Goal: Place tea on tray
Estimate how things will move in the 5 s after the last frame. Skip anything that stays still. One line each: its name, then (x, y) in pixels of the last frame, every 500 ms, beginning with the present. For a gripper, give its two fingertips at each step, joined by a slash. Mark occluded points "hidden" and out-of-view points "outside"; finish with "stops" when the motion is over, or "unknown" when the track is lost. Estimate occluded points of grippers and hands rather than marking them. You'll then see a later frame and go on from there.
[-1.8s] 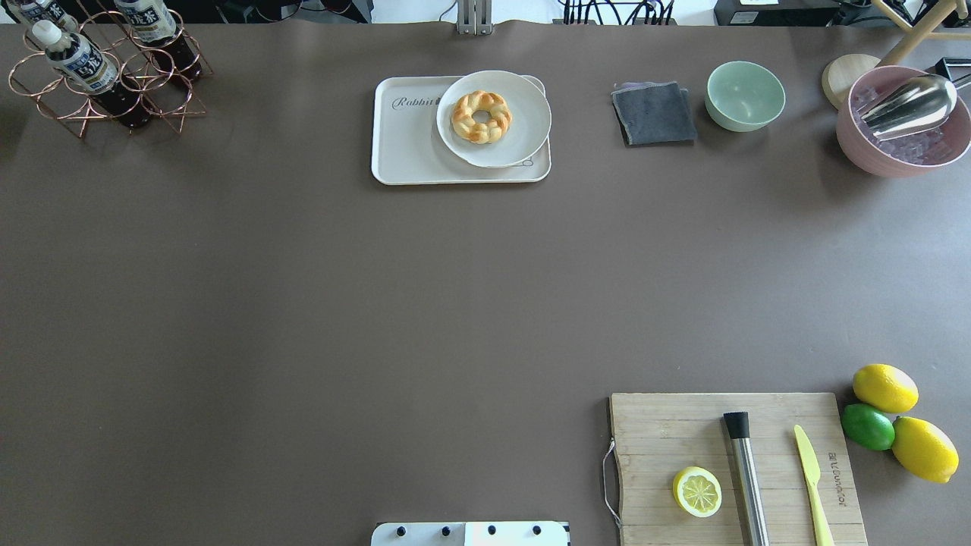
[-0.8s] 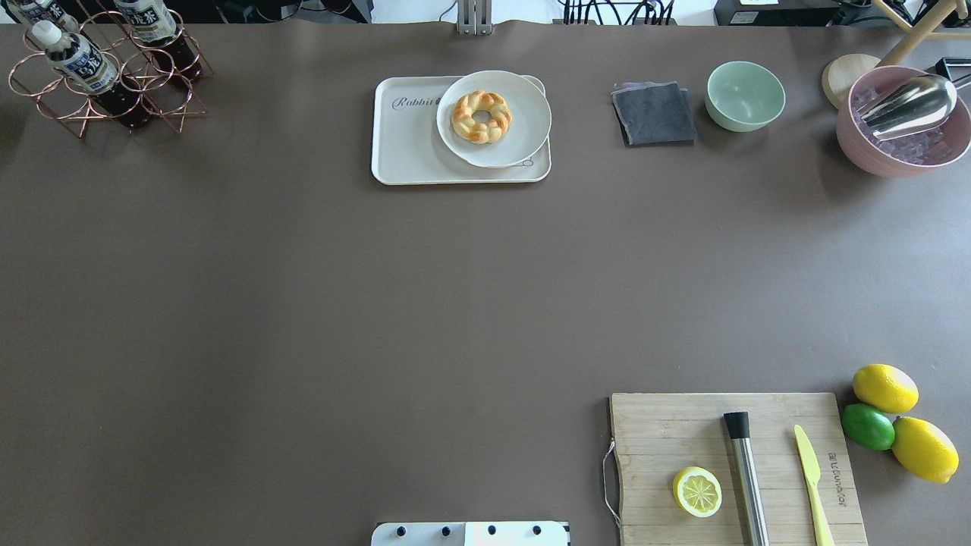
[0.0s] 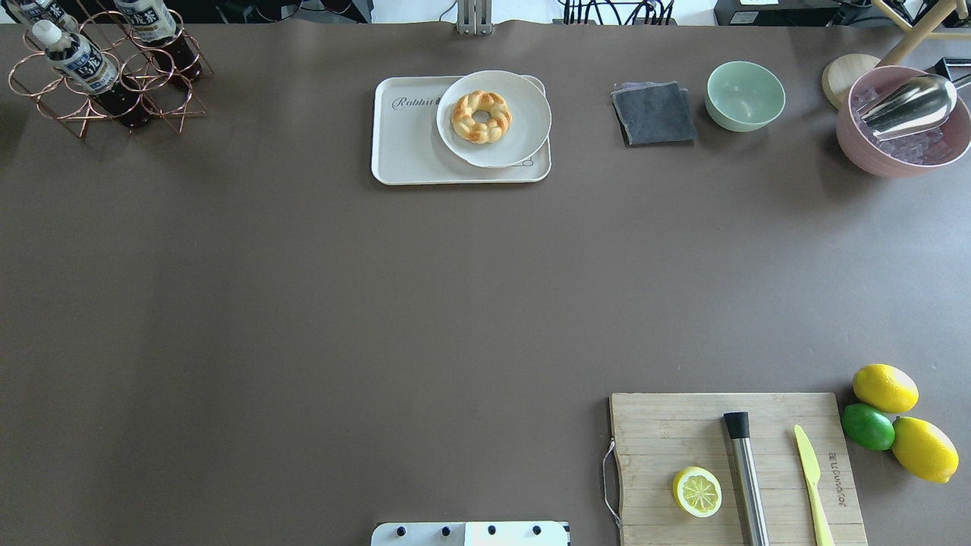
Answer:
tea bottle with white cap: (94, 76) (94, 76) (94, 76) (94, 76) (94, 76) (94, 76) (94, 76) (93, 74) (89, 69) (66, 46) (42, 24)
robot's left gripper: outside outside outside outside outside/(45, 27) (9, 21)/(62, 27) (18, 29)/(64, 34) (27, 29)/(69, 34) (36, 19)/(56, 21) outside outside

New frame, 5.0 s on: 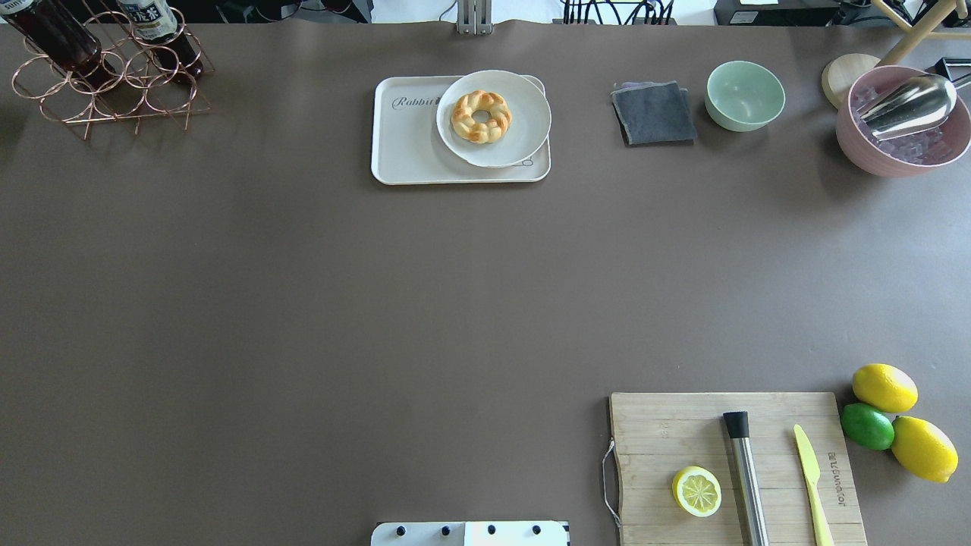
tea bottle with white cap: (42, 24) (112, 33) (317, 117) (434, 208) (465, 262) (469, 279) stops
robot's left gripper: outside outside (308, 37)/(326, 50) (445, 172)/(462, 187) (459, 215)/(477, 231) (466, 233)/(484, 249) (456, 230)/(484, 255) (440, 212)/(490, 257) (311, 174)/(363, 203) (28, 161)/(86, 180) outside
robot's right gripper: outside outside outside outside outside outside outside outside outside outside (841, 133)/(880, 103)

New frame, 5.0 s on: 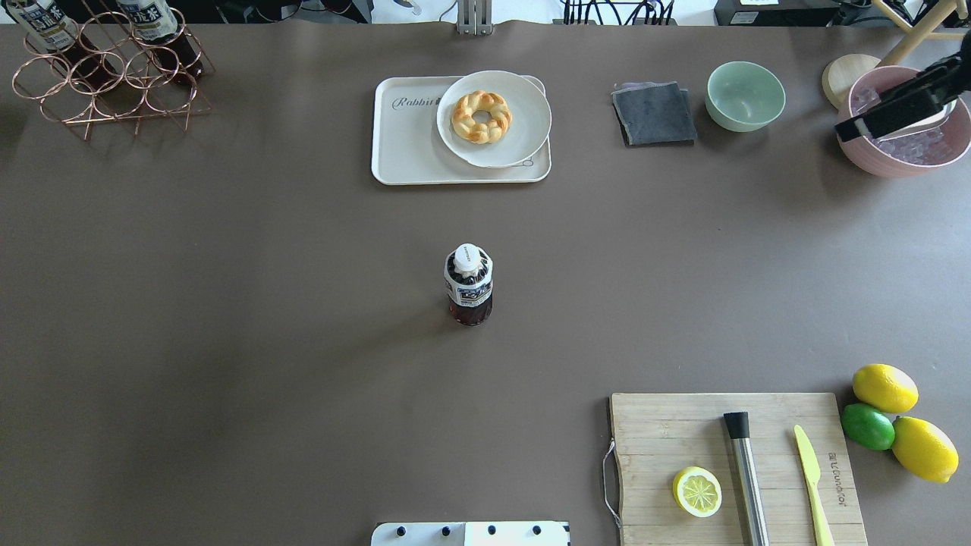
tea bottle with white cap: (470, 285) (470, 285) (470, 285) (470, 285) (470, 285) (470, 285) (467, 279) (461, 267) (455, 255) (431, 203) (404, 143)
robot's right gripper: (841, 133)/(880, 103) (643, 172)/(681, 134) (549, 235)/(586, 186) (460, 304)/(502, 251) (441, 306)/(487, 254) (450, 287)/(494, 240) (444, 283)/(485, 241) (452, 268)/(469, 250) (442, 243)/(460, 226) (409, 180)/(429, 166) (377, 94)/(398, 83)

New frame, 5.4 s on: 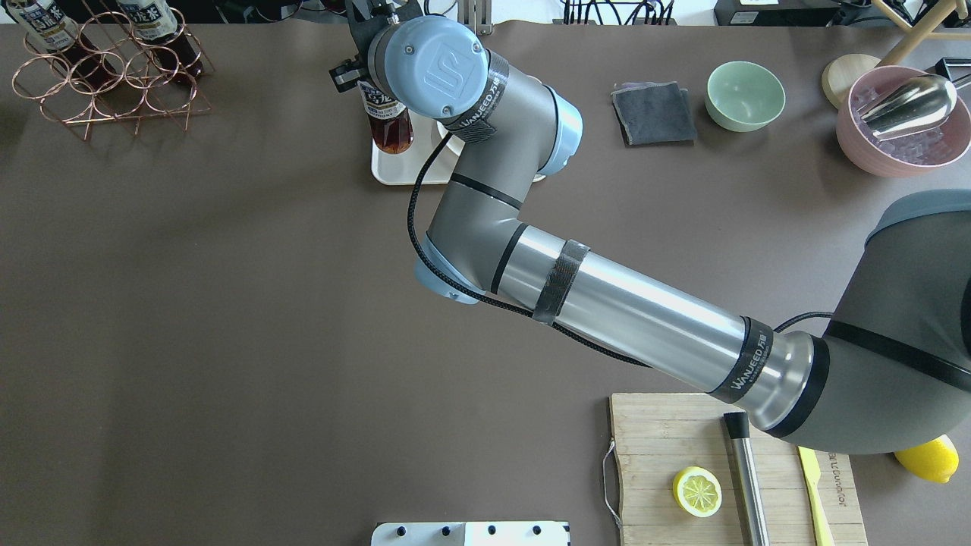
tea bottle with white cap: (382, 96) (399, 93) (404, 96) stops
robot's right gripper: (361, 62)/(382, 53) (378, 58)/(399, 50) (384, 61)/(403, 52) (385, 63)/(405, 54) (363, 63)/(418, 44) (374, 26)/(434, 12) (525, 19)/(587, 16) (795, 100)/(860, 98) outside outside outside

